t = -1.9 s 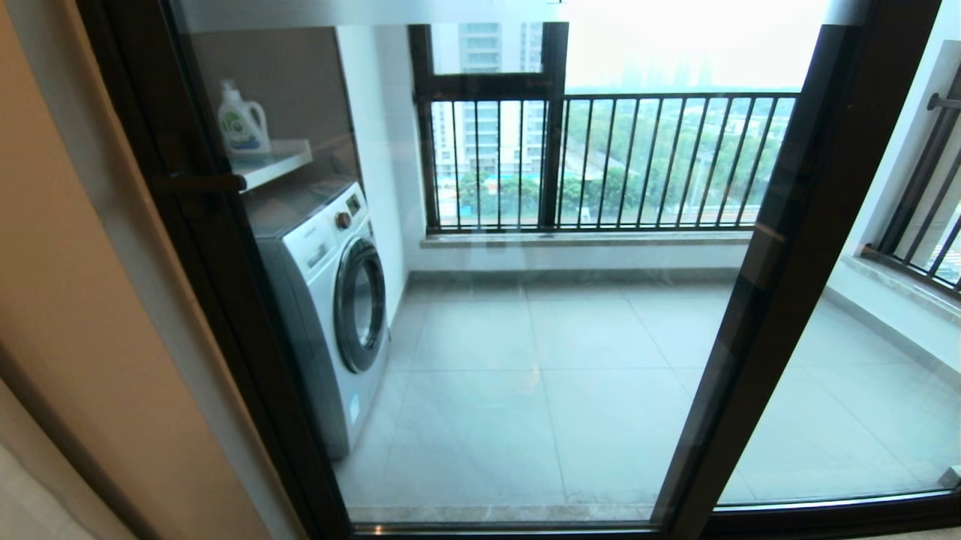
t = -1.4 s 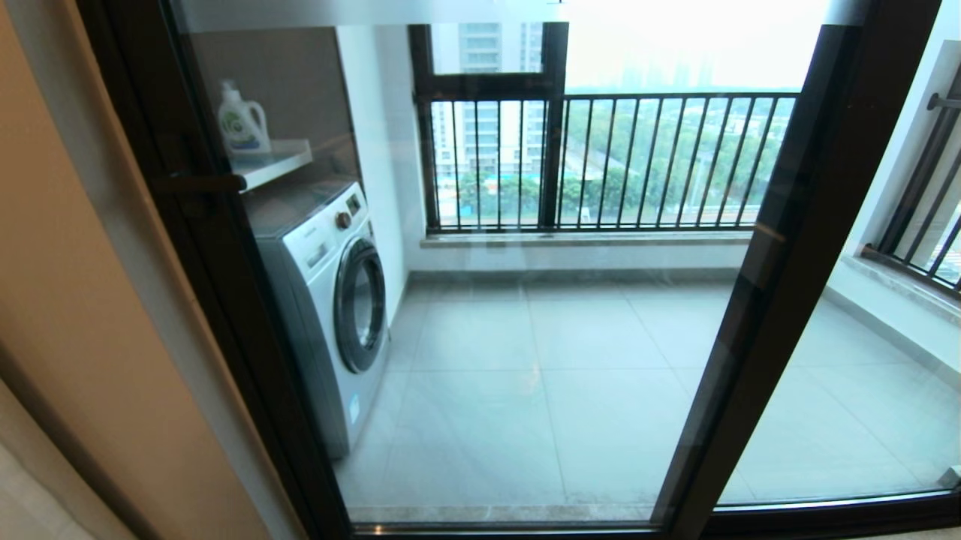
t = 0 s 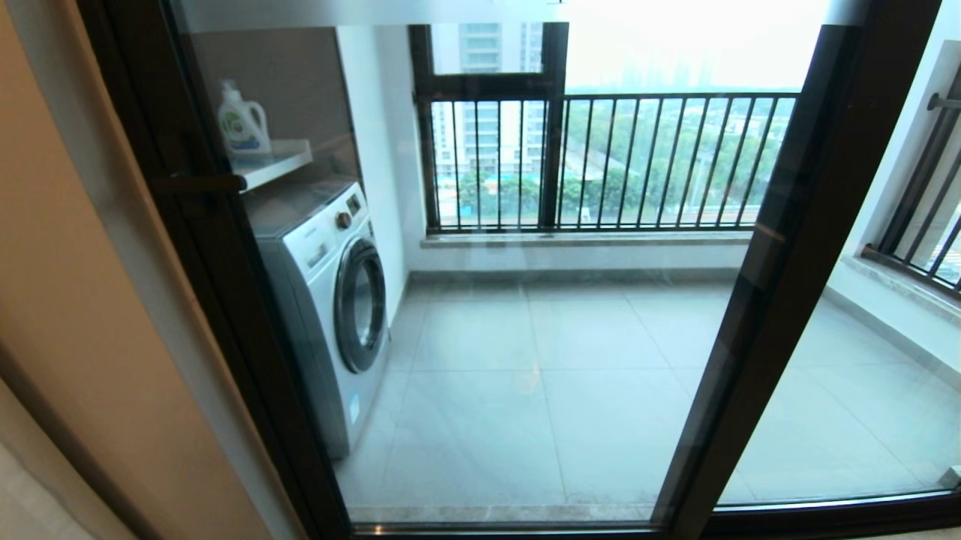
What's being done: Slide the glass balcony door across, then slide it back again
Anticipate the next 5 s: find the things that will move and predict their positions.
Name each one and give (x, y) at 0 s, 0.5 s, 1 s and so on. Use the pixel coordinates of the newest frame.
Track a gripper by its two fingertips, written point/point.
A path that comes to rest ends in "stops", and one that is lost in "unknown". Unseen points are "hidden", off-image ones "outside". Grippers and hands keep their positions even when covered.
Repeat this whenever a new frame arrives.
left gripper: outside outside (183, 127)/(177, 118) (207, 146)/(202, 137) (217, 161)/(212, 152) (222, 180)/(217, 171) (232, 223)/(227, 214) (223, 221)/(219, 212) (216, 232)/(212, 223) (209, 241)/(204, 232) (202, 245)/(198, 236)

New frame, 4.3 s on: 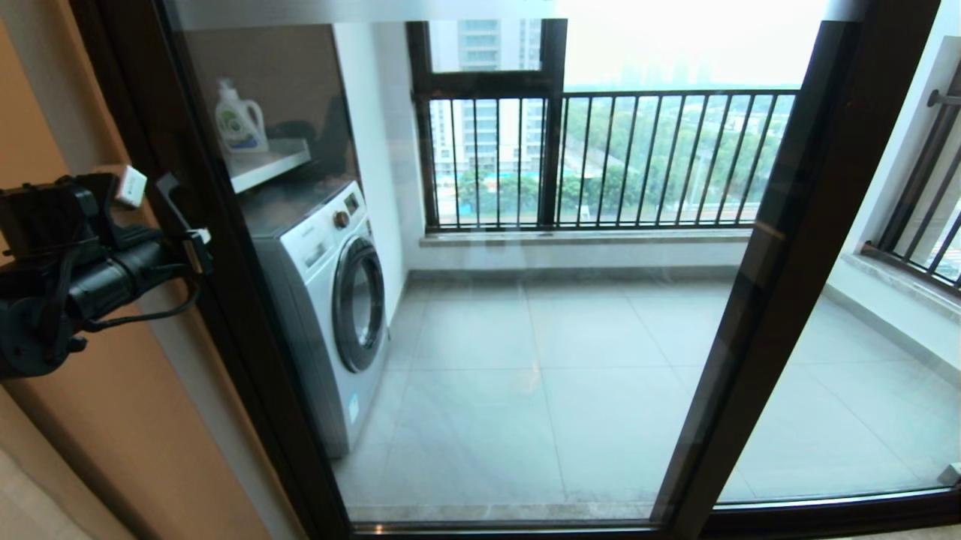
left gripper: (210, 240)/(206, 231) (206, 244)/(202, 235) (193, 247)/(189, 238) (186, 239)/(182, 230) (186, 213)/(182, 203) (168, 196)/(163, 185) (136, 194)/(131, 183) (152, 206)/(148, 197) (163, 211)/(158, 202) (169, 211)/(164, 202) (173, 208)/(169, 199)

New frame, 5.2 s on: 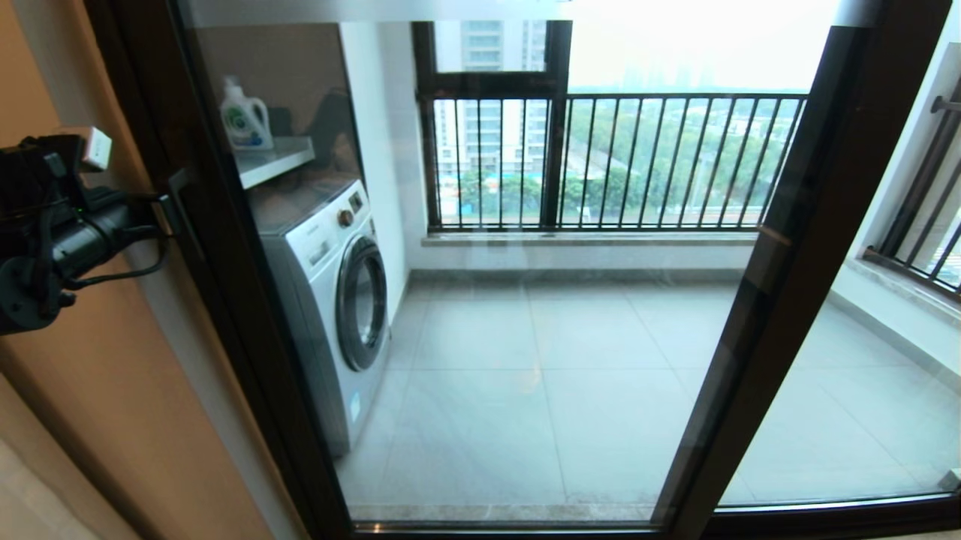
black-framed sliding glass door: (522, 246) (524, 246) (526, 246) (526, 246) (529, 246) (557, 246) (618, 250) (669, 254) (700, 258) (721, 264) (729, 267)
left gripper: (176, 207)/(171, 198) (177, 205)/(172, 196) (178, 204)/(173, 195) (179, 202)/(174, 193) (182, 202)/(178, 193) (215, 202)/(210, 193) (294, 193)/(290, 182) (299, 187)/(295, 178) (306, 179)/(301, 170) (336, 162)/(331, 153) (328, 161)/(323, 152)

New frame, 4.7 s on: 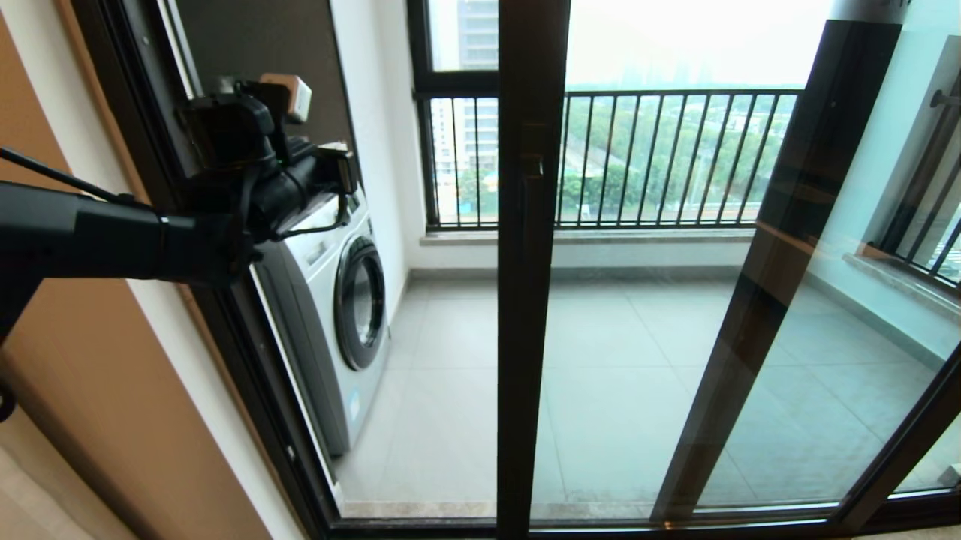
left gripper: (348, 154)/(344, 145) (318, 165)/(313, 155) (288, 175)/(282, 165) (32, 210)/(26, 201) outside outside outside outside outside outside outside
right gripper: outside outside outside outside outside outside outside outside outside (634, 129)/(634, 139) (516, 153)/(516, 164)

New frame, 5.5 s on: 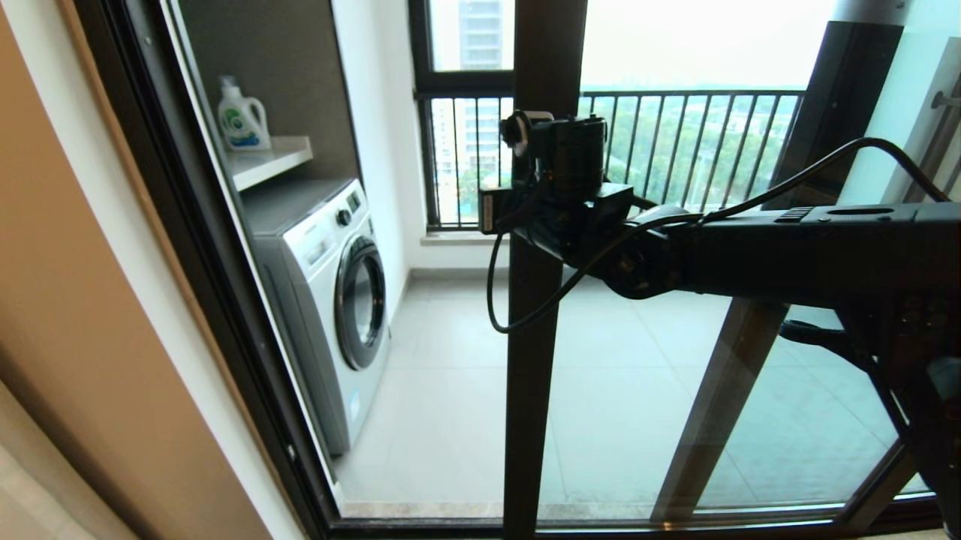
black-framed sliding glass door: (733, 268) (740, 270) (747, 272) (759, 275) (781, 279) (799, 284) (818, 289) (839, 294) (848, 296) (856, 298) (865, 300)
right gripper: (500, 192)/(500, 202) (516, 190)/(516, 200) (533, 187)/(532, 198) (560, 184)/(559, 195) (610, 179)/(608, 189) (657, 180)/(655, 191) (705, 181)/(702, 192) (758, 181)/(755, 192) (781, 182)/(778, 193) (802, 183)/(799, 193) (824, 183)/(821, 194)

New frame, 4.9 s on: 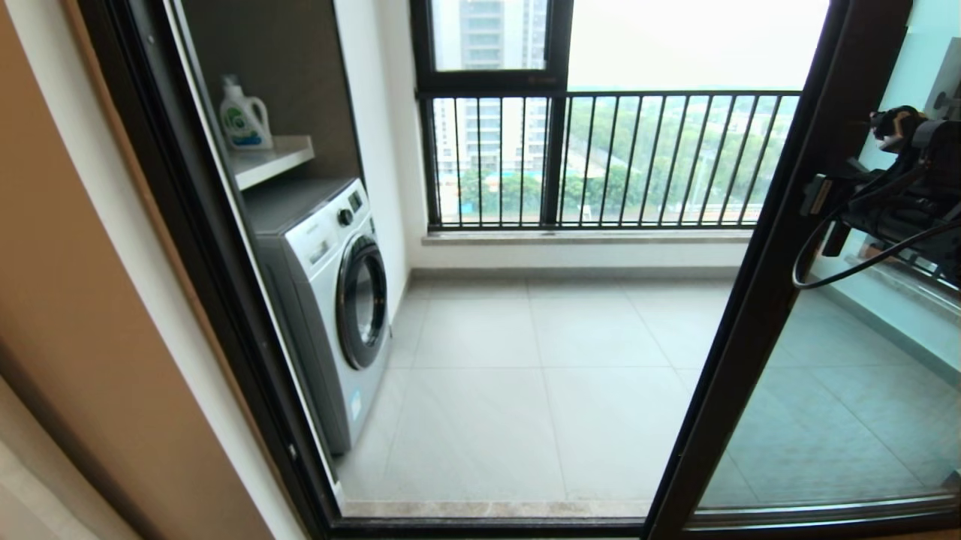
right gripper: (820, 183)/(817, 193) (851, 184)/(848, 195) (856, 180)/(854, 189) (848, 172)/(846, 181) (839, 165)/(838, 172) outside outside outside (913, 186)/(910, 195) (903, 184)/(900, 193) (898, 184)/(895, 193)

